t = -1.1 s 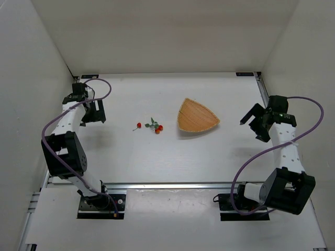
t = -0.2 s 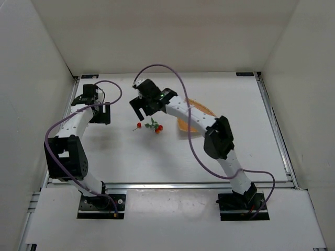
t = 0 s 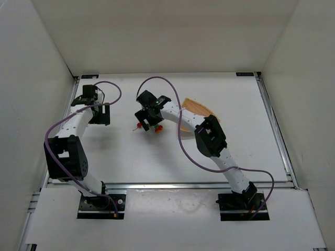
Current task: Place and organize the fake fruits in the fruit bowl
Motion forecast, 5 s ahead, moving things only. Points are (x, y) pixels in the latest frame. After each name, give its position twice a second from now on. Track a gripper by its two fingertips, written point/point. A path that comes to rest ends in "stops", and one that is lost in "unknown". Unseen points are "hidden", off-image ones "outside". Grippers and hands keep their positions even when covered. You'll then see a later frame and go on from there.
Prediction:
single red cherry with stem: (138, 126) (138, 126) (138, 126) (138, 126) (138, 126) (138, 126) (138, 127) hidden hidden (192, 117) (192, 117)
red berry cluster with green leaves: (155, 126) (154, 128) (157, 130) (195, 113) (197, 120) stops
robot's left gripper: (88, 125)/(105, 124) (88, 125)/(105, 125) (95, 124)/(112, 125) (125, 121)/(139, 127) (133, 121)/(144, 127) (138, 125)/(142, 127) (141, 120)/(145, 122) (185, 107)/(188, 110) (174, 96)/(186, 108) (92, 116)/(109, 118) (75, 136)/(93, 133)
robot's right gripper: (148, 129)/(160, 120) (153, 132)/(154, 131) (155, 131)/(155, 131) (193, 114)/(193, 114) (190, 117)/(204, 119) (197, 115)/(212, 116) (200, 113)/(215, 116) (221, 122)/(236, 129) (232, 118)/(249, 127) (235, 122)/(252, 131) (233, 125)/(249, 134)

